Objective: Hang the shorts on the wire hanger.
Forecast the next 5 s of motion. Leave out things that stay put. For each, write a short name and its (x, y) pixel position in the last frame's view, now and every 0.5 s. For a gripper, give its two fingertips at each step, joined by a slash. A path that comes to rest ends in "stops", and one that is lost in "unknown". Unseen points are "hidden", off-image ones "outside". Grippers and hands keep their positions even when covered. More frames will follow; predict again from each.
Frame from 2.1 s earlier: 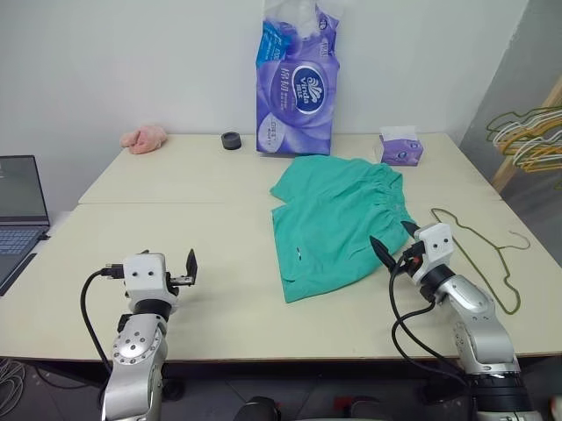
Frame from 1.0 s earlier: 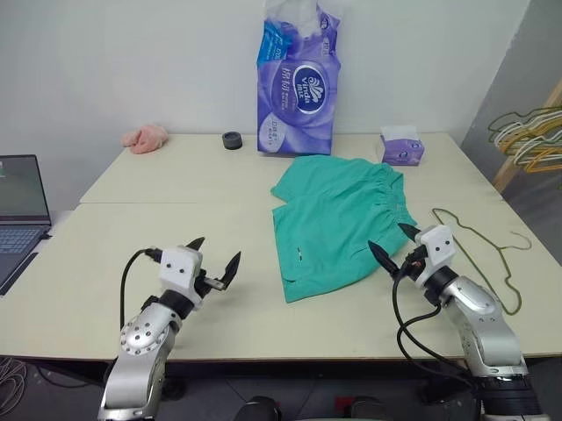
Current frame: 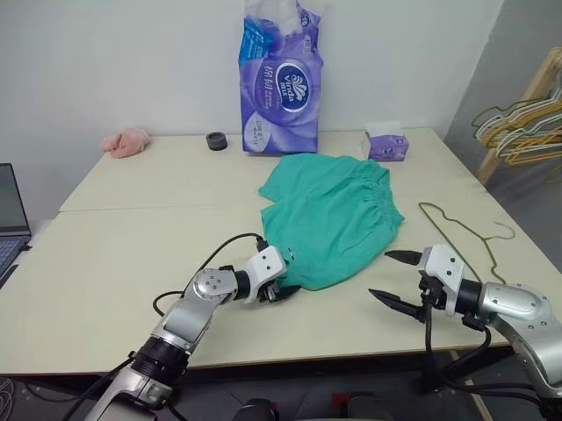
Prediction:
green shorts: (328, 218) (318, 208) (306, 203) (294, 208) (279, 279) (292, 298) (296, 301) (300, 303) (293, 304) (284, 307) (284, 308)
olive green wire hanger: (472, 246) (460, 239) (449, 233) (441, 231) (454, 233) (450, 233) (453, 235) (454, 238) (444, 233) (430, 228) (407, 229)
left gripper: (281, 261)/(301, 286) (271, 243)/(280, 254) (256, 236)/(260, 240) (239, 253)/(243, 256) (205, 378)/(209, 382) (205, 403)/(208, 407) (229, 333)/(240, 348) (257, 239)/(278, 267) (280, 240)/(296, 274) (295, 234)/(306, 273) (267, 213)/(283, 244)
right gripper: (368, 289)/(384, 253) (365, 241)/(372, 224) (354, 211)/(354, 208) (341, 224)/(341, 220) (363, 303)/(362, 299) (384, 344)/(383, 340) (391, 300)/(396, 286) (399, 245)/(411, 219) (425, 236)/(444, 220) (443, 243)/(453, 233) (425, 235)/(429, 230)

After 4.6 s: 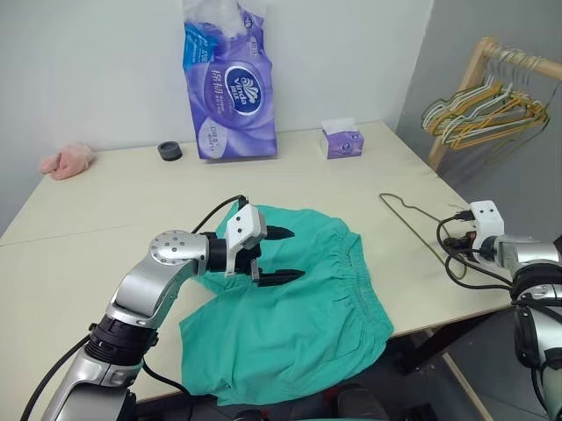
olive green wire hanger: (431, 229) (401, 228) (370, 226) (334, 225) (299, 224) (299, 225) (302, 234) (311, 245) (317, 247) (335, 243) (390, 266)
left gripper: (295, 234)/(306, 273) (259, 208)/(277, 237) (232, 193)/(253, 215) (247, 223)/(260, 243) (262, 253)/(268, 272) (266, 260)/(268, 269) (267, 267)/(268, 270) (269, 269)/(270, 272) (274, 267)/(275, 271) (267, 240)/(273, 249) (254, 245)/(261, 260)
right gripper: (443, 242)/(448, 237) (421, 233)/(424, 228) (395, 218)/(398, 214) (362, 213)/(364, 210) (329, 209)/(330, 205) (330, 221)/(331, 208) (341, 238)/(346, 210) (354, 258)/(361, 223) (350, 270)/(352, 252) (364, 272)/(365, 267) (409, 312)/(410, 308)

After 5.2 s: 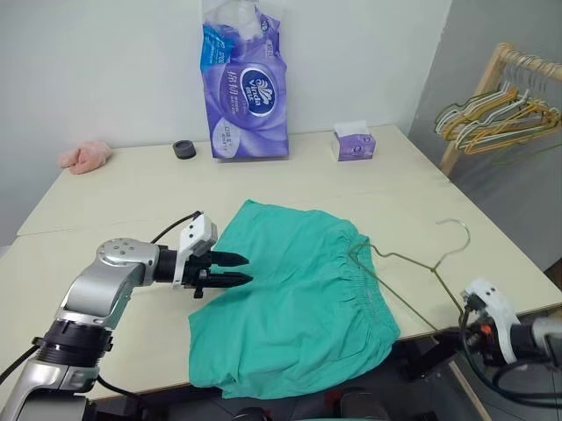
green shorts: (292, 303) (291, 303) (290, 303) (286, 305) (286, 305) (288, 304) (290, 303) (291, 303) (289, 303) (278, 304) (270, 301)
olive green wire hanger: (420, 285) (422, 287) (425, 289) (429, 290) (437, 265) (441, 277) (436, 289) (416, 282) (388, 264) (356, 239) (325, 237)
left gripper: (249, 261)/(254, 278) (250, 257)/(254, 273) (250, 252)/(255, 269) (251, 246)/(256, 263) (251, 245)/(256, 262) (253, 246)/(259, 263) (255, 250)/(260, 266) (256, 251)/(261, 267) (253, 247)/(259, 264) (238, 208)/(252, 229) (243, 192)/(252, 225)
right gripper: (432, 337)/(434, 333) (430, 336)/(431, 333) (427, 336)/(429, 332) (421, 334)/(422, 331) (426, 307)/(427, 303) (434, 322)/(436, 319) (437, 335)/(439, 331) (421, 325)/(422, 322) (392, 306)/(394, 302) (360, 278)/(361, 275) (339, 268)/(341, 264)

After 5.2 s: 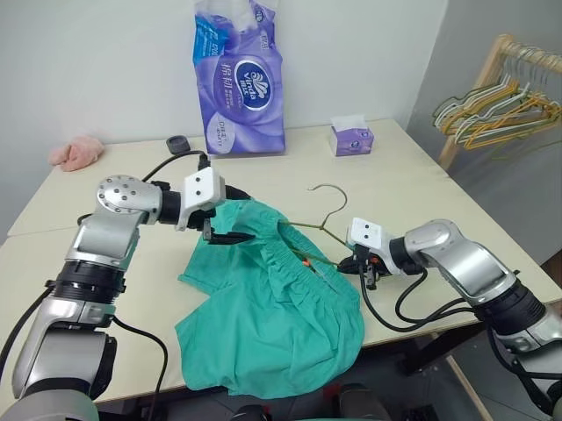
green shorts: (270, 299) (265, 307) (264, 307) (263, 308) (259, 309) (259, 309) (267, 307) (281, 304) (287, 305) (296, 306) (311, 298)
olive green wire hanger: (314, 242) (308, 246) (306, 240) (304, 234) (299, 223) (302, 220) (302, 220) (301, 220) (291, 244) (289, 256) (302, 249)
left gripper: (252, 198)/(256, 237) (263, 227)/(266, 262) (262, 236)/(266, 256) (264, 244)/(266, 251) (261, 241)/(263, 245) (263, 239)/(265, 242) (260, 241)/(262, 245) (253, 246)/(256, 251) (242, 259)/(245, 264) (238, 261)/(240, 265) (251, 256)/(253, 260)
right gripper: (336, 268)/(338, 264) (335, 265)/(337, 261) (362, 268)/(365, 251) (395, 273)/(400, 238) (364, 294)/(382, 266) (328, 307)/(347, 287) (332, 296)/(346, 282) (353, 277)/(358, 272) (360, 277)/(364, 274) (366, 274)/(370, 270) (352, 250)/(355, 241)

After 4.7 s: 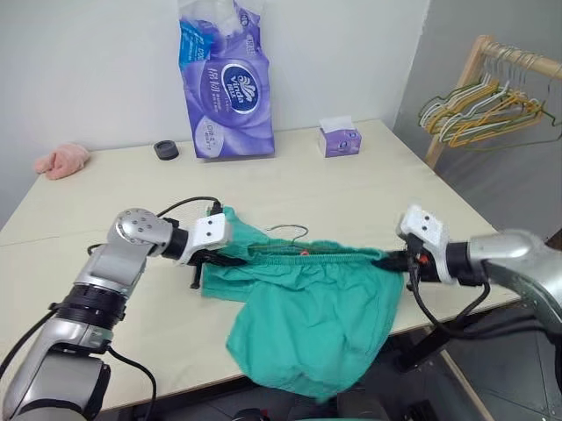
green shorts: (307, 303) (313, 295) (316, 295) (321, 296) (321, 296) (322, 298) (324, 297) (326, 296) (328, 301) (332, 303) (338, 301)
olive green wire hanger: (297, 255) (305, 246) (306, 245) (311, 247) (313, 250) (313, 249) (315, 246) (316, 246) (321, 250) (324, 253) (338, 249)
left gripper: (246, 259)/(248, 262) (255, 254)/(256, 258) (261, 254)/(263, 258) (266, 257)/(268, 261) (269, 260)/(270, 263) (269, 262)/(270, 267) (249, 236)/(259, 259) (249, 239)/(256, 261) (249, 240)/(250, 244) (246, 234)/(248, 238) (248, 229)/(253, 238)
right gripper: (371, 262)/(373, 259) (339, 241)/(342, 230) (356, 263)/(358, 232) (361, 264)/(370, 238) (354, 268)/(358, 246) (355, 266)/(356, 257) (359, 266)/(360, 261) (360, 268)/(361, 264) (369, 281)/(370, 276) (373, 286)/(375, 282) (379, 289)/(381, 285)

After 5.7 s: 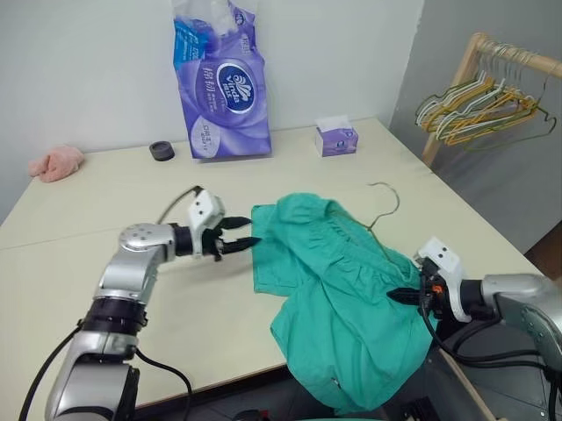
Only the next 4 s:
green shorts: (346, 298) (400, 280) (499, 241) (528, 245) (536, 264) (537, 258) (536, 266) (538, 281) (541, 300)
olive green wire hanger: (358, 244) (414, 237) hidden hidden hidden hidden hidden hidden hidden
left gripper: (252, 221)/(262, 239) (336, 217)/(340, 246) (406, 189)/(418, 233) (473, 157)/(488, 216) (493, 135)/(512, 193) (504, 135)/(524, 193) (498, 142)/(517, 199) (356, 172)/(389, 204) (187, 208)/(238, 211)
right gripper: (386, 294)/(389, 290) (452, 279)/(454, 276) (551, 232)/(553, 228) outside outside outside outside outside (338, 209)/(370, 189)

